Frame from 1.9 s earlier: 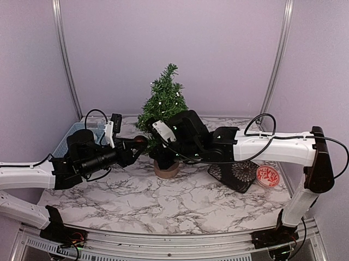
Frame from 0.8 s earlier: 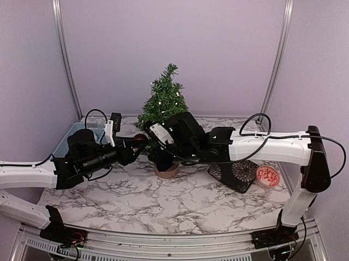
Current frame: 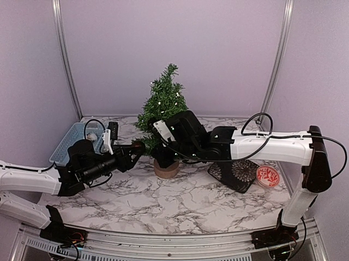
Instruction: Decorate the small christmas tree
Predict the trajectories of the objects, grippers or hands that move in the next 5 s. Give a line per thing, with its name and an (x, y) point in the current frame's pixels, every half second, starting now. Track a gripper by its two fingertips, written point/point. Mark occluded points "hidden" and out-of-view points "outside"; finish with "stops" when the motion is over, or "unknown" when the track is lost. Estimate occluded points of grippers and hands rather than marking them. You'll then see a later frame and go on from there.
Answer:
dark red bauble: (138, 148) (155, 166) (143, 172) (139, 172) (141, 173) (145, 172) (147, 171) (150, 168) (153, 165) (146, 159) (134, 152)
robot's left gripper: (137, 147)/(144, 148) (134, 145)/(142, 148) (129, 144)/(136, 146) (115, 148)/(124, 145) (118, 161)/(127, 157) (134, 163)/(140, 159) (142, 166)/(147, 163) (149, 167)/(153, 164) (153, 166)/(157, 164) (156, 161)/(159, 158) (156, 155)/(159, 153)
robot's right gripper: (152, 154)/(154, 153) (152, 154)/(154, 153) (154, 155)/(156, 154) (155, 149)/(157, 147) (193, 127)/(196, 126) (208, 142)/(211, 143) (196, 151)/(198, 153) (185, 149)/(187, 151) (178, 155)/(179, 156) (178, 157)/(179, 158) (172, 165)/(173, 166)

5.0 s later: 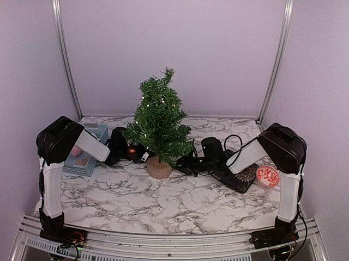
dark red bauble: (133, 152) (128, 151) (127, 149) stops
pink pom-pom ornament: (76, 151) (76, 151) (76, 151) (76, 151) (76, 151) (76, 151) (76, 151) (76, 151) (76, 148) (79, 138) (87, 128)
robot's left gripper: (156, 155)/(159, 153) (151, 153)/(155, 151) (131, 146)/(138, 143) (104, 104)/(115, 100) (65, 141)/(77, 137) (67, 150)/(80, 147) (71, 154)/(81, 152) (69, 149)/(80, 148) (74, 150)/(79, 149) (72, 134)/(77, 133) (97, 136)/(100, 135)
robot's right gripper: (171, 165)/(172, 166) (171, 164)/(172, 165) (176, 157)/(177, 158) (193, 141)/(195, 142) (200, 129)/(203, 130) (202, 132)/(204, 132) (201, 132)/(204, 132) (201, 132)/(203, 133) (201, 142)/(204, 143) (201, 142)/(204, 142) (200, 128)/(203, 128)

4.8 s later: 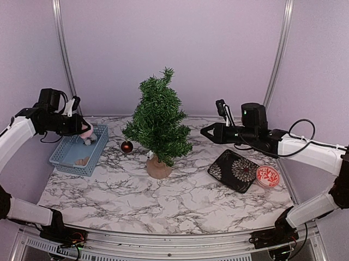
pink pom-pom ornament: (86, 130) (90, 124) (99, 114) (106, 109) (111, 107) (117, 113) (125, 130) (125, 136) (124, 139) stops
robot's left gripper: (86, 129)/(90, 128) (96, 125)/(96, 124) (101, 110)/(99, 108) (115, 108)/(112, 106) (117, 105)/(114, 103) (122, 110)/(120, 109) (129, 129)/(131, 128) (126, 131)/(129, 131) (127, 138)/(130, 138) stops
robot's right gripper: (201, 132)/(203, 132) (188, 130)/(191, 127) (151, 139)/(155, 130) (127, 151)/(131, 141) (127, 144)/(129, 140) (135, 136)/(135, 136) (159, 134)/(159, 134) (159, 143)/(160, 143) (153, 153)/(153, 153) (140, 147)/(140, 147) (133, 147)/(133, 147)

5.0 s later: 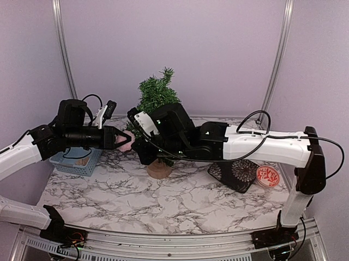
pink pom-pom ornament: (125, 141) (125, 141) (126, 141) (127, 143) (130, 146) (149, 154) (148, 157) (151, 162) (152, 167) (153, 166) (156, 166)
robot's left gripper: (127, 139)/(130, 139) (128, 140)/(131, 140) (129, 140)/(132, 140) (128, 141)/(131, 141) (128, 143)/(131, 144) (128, 148)/(135, 149) (121, 144)/(135, 145) (108, 138)/(123, 135) (101, 139)/(116, 132) (97, 147)/(112, 138) (101, 170)/(114, 159)
robot's right gripper: (133, 147)/(133, 147) (136, 139)/(136, 139) (143, 134)/(143, 134) (148, 137)/(148, 137) (149, 138)/(149, 138) (148, 137)/(149, 137) (148, 137)/(148, 137) (144, 142)/(150, 140) (145, 148)/(155, 143) (157, 154)/(165, 147) (204, 133)/(211, 135)

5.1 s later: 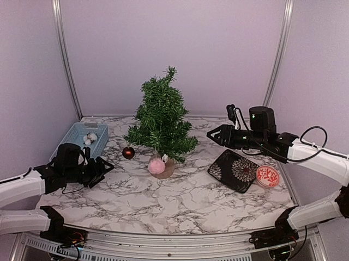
dark red bauble: (128, 153) (128, 153) (128, 153) (128, 153) (131, 149) (140, 140) hidden hidden hidden hidden hidden
small christmas tree: (161, 125) (161, 125) (161, 125) (161, 125) (165, 124) (170, 123) stops
pink pom-pom ornament: (156, 166) (153, 163) (153, 165) (153, 164) (154, 162) (150, 156) (146, 145) (144, 140) (143, 140) stops
robot's left gripper: (104, 176)/(113, 167) (114, 178)/(119, 172) (134, 176)/(139, 171) (144, 176)/(147, 173) (151, 173)/(152, 170) (155, 167)/(157, 165) (157, 160)/(159, 158) (161, 154)/(162, 152) (149, 158)/(151, 155) (135, 146)/(137, 142) (117, 132)/(121, 126)
robot's right gripper: (207, 135)/(214, 137) (202, 149)/(207, 152) (191, 147)/(195, 150) (179, 149)/(181, 152) (172, 154)/(174, 156) (175, 157)/(177, 159) (172, 162)/(174, 164) (167, 165)/(169, 167) (173, 167)/(176, 169) (185, 160)/(188, 162) (194, 156)/(197, 158)

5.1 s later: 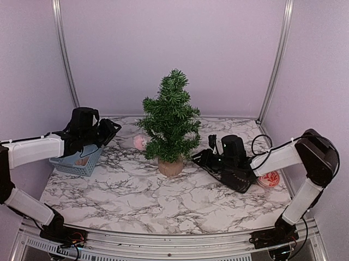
small christmas tree: (171, 124) (171, 124) (167, 124) (161, 125) stops
pink pom-pom ornament: (140, 142) (144, 141) (138, 139) (142, 133) stops
white cotton ornament: hidden (90, 138) (90, 138) (90, 138) (90, 138) (90, 138) (89, 138) (87, 137) (85, 126) (104, 125) (124, 139)
robot's left gripper: (115, 133)/(120, 127) (100, 128)/(106, 120) (88, 128)/(94, 120) (77, 130)/(83, 122) (75, 139)/(82, 133) (77, 140)/(84, 136) (83, 139)/(88, 136) (86, 140)/(86, 140) (80, 127)/(80, 127) (91, 114)/(91, 114) (134, 138)/(134, 138)
robot's right gripper: (191, 159)/(194, 161) (182, 158)/(185, 161) (177, 162)/(180, 165) (169, 166)/(172, 169) (172, 156)/(175, 158) (180, 158)/(184, 159) (188, 159)/(193, 161) (190, 160)/(194, 161) (196, 155)/(201, 157) (201, 149)/(205, 150) (196, 145)/(201, 146)

